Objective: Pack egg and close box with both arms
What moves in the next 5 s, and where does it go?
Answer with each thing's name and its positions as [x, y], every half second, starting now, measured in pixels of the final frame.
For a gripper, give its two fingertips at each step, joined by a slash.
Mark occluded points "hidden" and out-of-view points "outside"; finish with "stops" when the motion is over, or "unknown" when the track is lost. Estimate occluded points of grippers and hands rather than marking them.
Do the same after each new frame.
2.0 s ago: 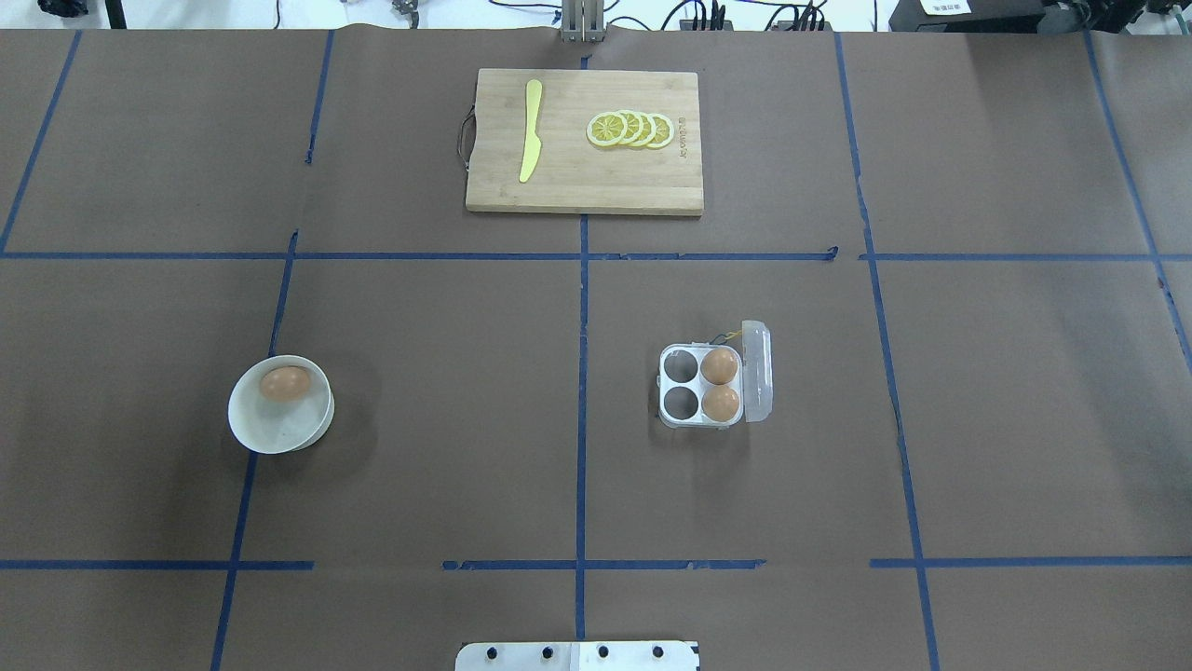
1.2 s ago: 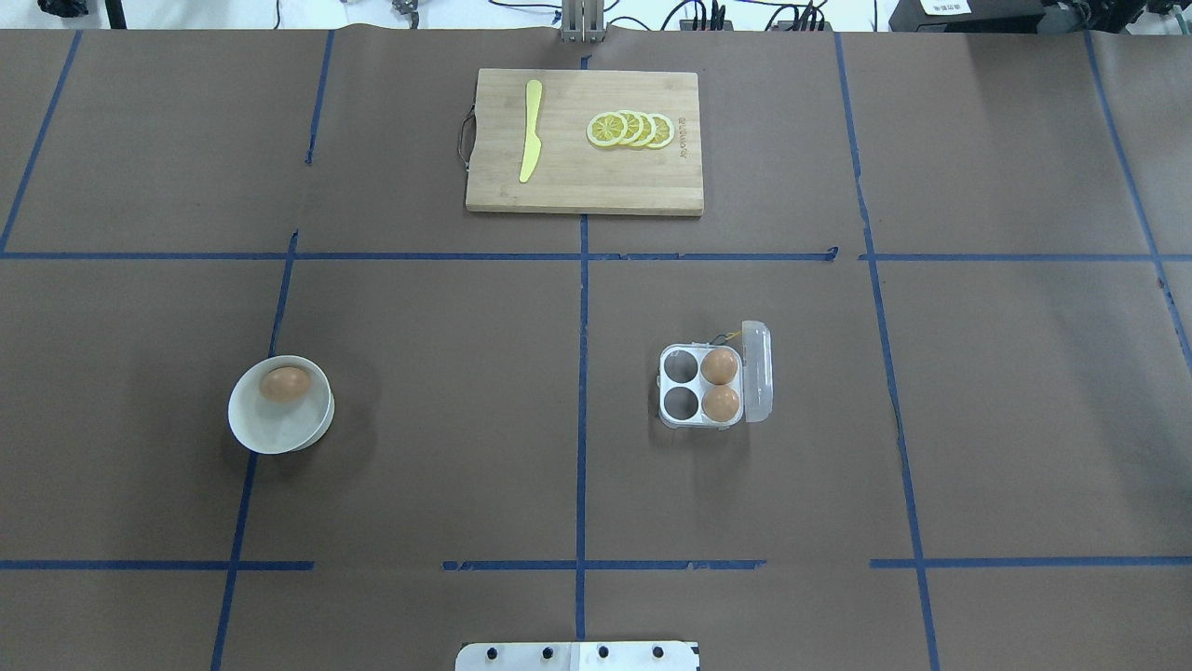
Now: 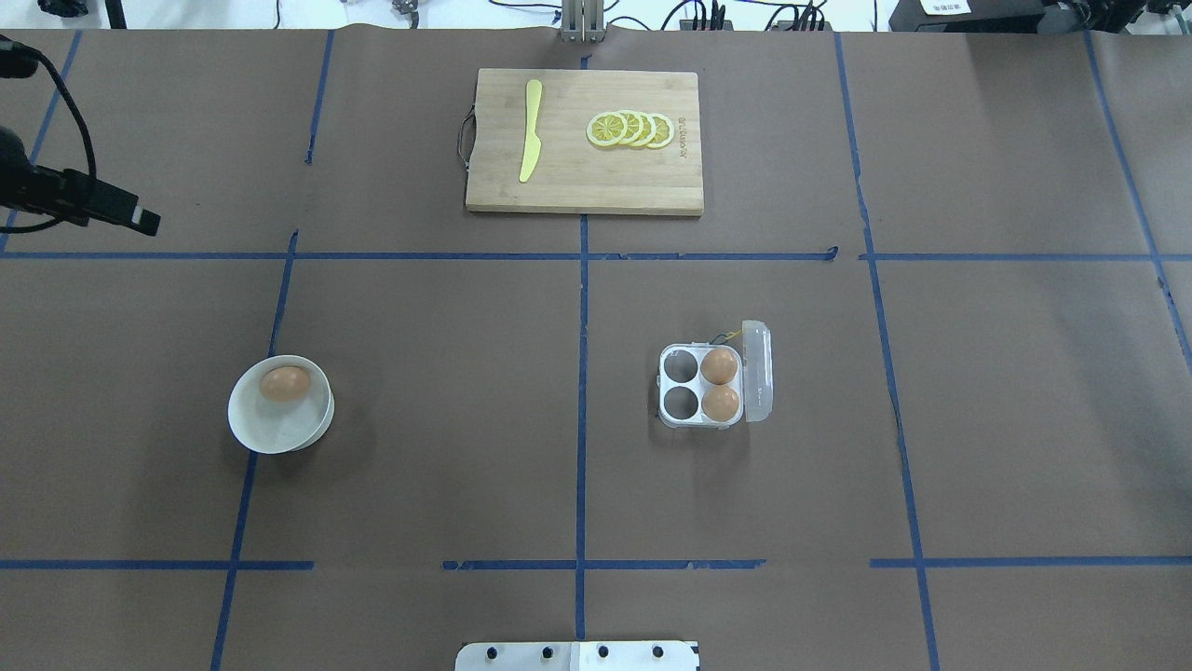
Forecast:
robot's left gripper: [89, 215]/[152, 225] [182, 326]/[254, 318] [220, 368]/[287, 363] [246, 390]/[309, 386] [258, 380]/[318, 377] [251, 383]/[311, 380] [253, 393]/[312, 390] [253, 397]/[313, 395] [254, 398]/[313, 395] [260, 398]/[313, 396] [266, 397]/[309, 395]

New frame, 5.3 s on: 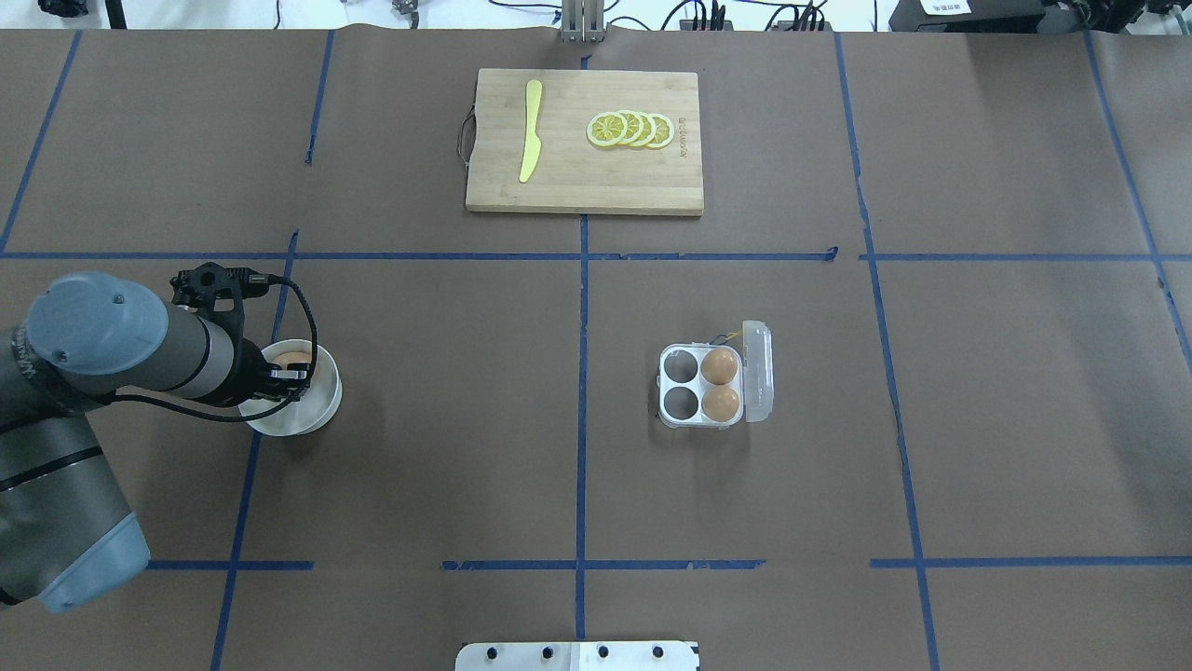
brown egg: [292, 365] [293, 365] [295, 365] [292, 363] [288, 358] [286, 353] [285, 348] [282, 337] [375, 291] [527, 303] [613, 332]
robot's left gripper: [277, 393]/[301, 392] [276, 393]/[306, 392] [258, 389]/[325, 385] [258, 381]/[323, 377] [263, 372]/[320, 369] [267, 368]/[314, 365] [265, 361]/[313, 358] [251, 355]/[301, 352] [340, 309]/[391, 302] [539, 330]/[584, 314] [650, 359]/[694, 342]

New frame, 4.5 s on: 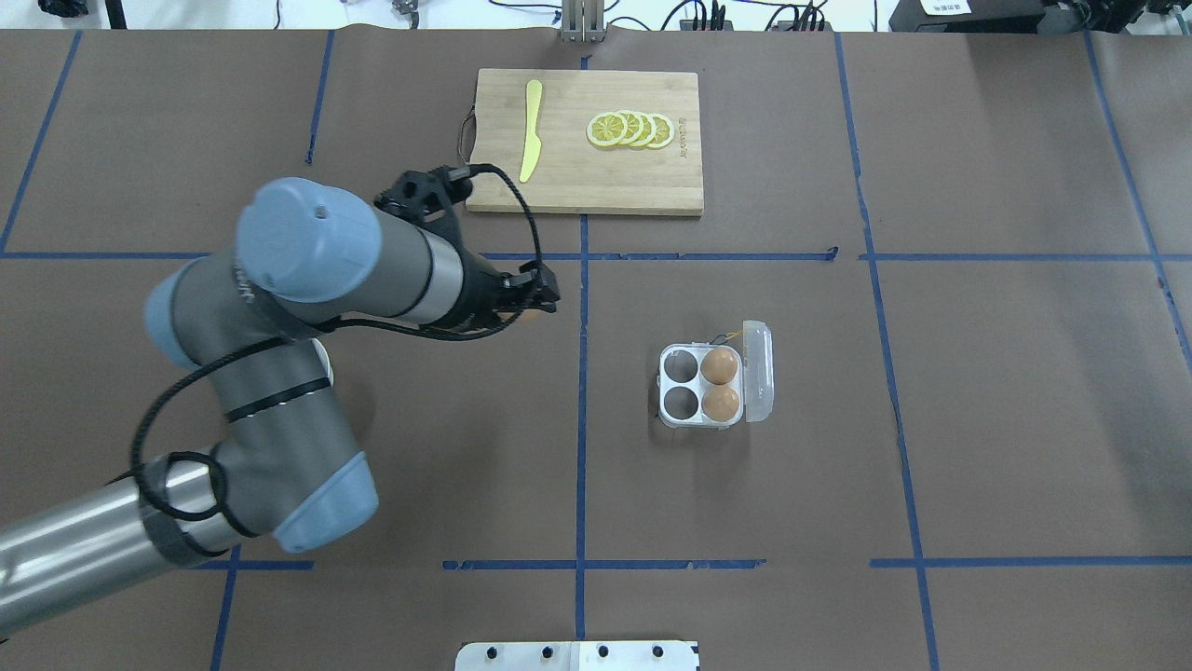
brown egg: [520, 300] [605, 330] [682, 357] stops
robot's left gripper: [524, 325]/[570, 309] [643, 358]/[687, 341] [682, 363]/[727, 346] [674, 366]/[719, 349] [663, 366]/[729, 341] [592, 342]/[662, 317] [475, 275]/[552, 259] [324, 165]/[407, 159] [207, 102]/[295, 109] [180, 94]/[269, 107] [151, 102]/[239, 121]
robot's right gripper: outside outside outside outside outside outside [1134, 224]/[1190, 231] [998, 304]/[1007, 304] [873, 347]/[873, 347] [793, 363]/[793, 363] [695, 355]/[695, 355]

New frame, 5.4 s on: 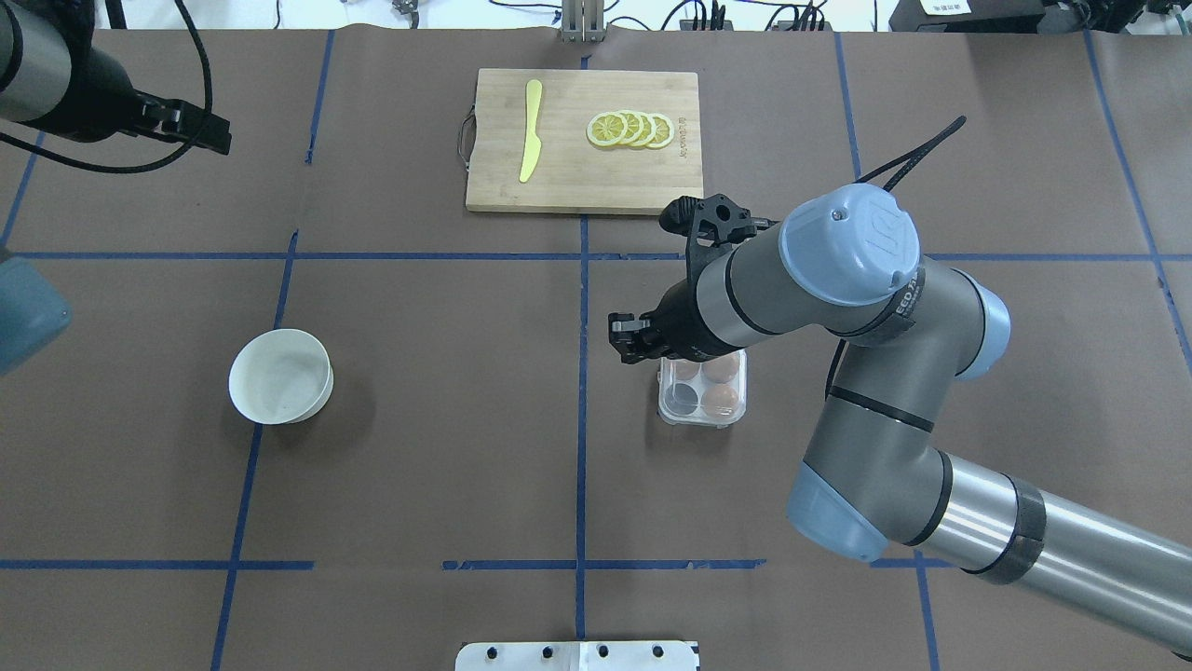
robot's left gripper: [138, 124]/[222, 142] [30, 149]/[107, 172] outside outside outside outside outside outside outside outside outside
robot's right gripper: [625, 351]/[625, 351] [648, 294]/[688, 300] [830, 216]/[910, 207] [1113, 236]/[1181, 216] outside outside outside outside outside outside outside

